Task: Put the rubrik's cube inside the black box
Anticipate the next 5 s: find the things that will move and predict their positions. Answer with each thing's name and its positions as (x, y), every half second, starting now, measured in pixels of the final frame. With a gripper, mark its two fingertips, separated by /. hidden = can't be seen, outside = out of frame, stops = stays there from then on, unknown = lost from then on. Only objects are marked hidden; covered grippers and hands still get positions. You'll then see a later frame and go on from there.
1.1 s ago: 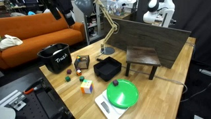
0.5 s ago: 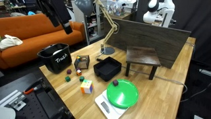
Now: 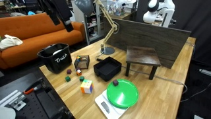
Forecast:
gripper: (71, 30)/(58, 24) (81, 47)/(63, 40) (84, 50)/(64, 44) (85, 50)/(66, 45) (88, 59)/(70, 56) (88, 58)/(70, 54) (87, 64)/(70, 60) (87, 73)/(72, 69) (88, 73)/(73, 69) (92, 78)/(78, 74) (96, 85)/(83, 80)

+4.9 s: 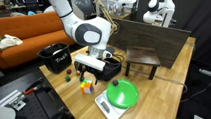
large multicolored Rubik's cube: (87, 87) (87, 87) (85, 87) (85, 86) (87, 80) (92, 69) (95, 65) (102, 63) (111, 59) (109, 61) (107, 62)
gripper: (95, 84)/(82, 79) (93, 87)/(80, 81) (89, 89)/(78, 83) (88, 91)/(80, 85) (90, 83)/(82, 77) (98, 68)/(89, 63) (97, 66)/(88, 62) (108, 63)/(98, 60) (115, 59)/(106, 57) (114, 56)/(106, 55) (110, 62)/(102, 59)

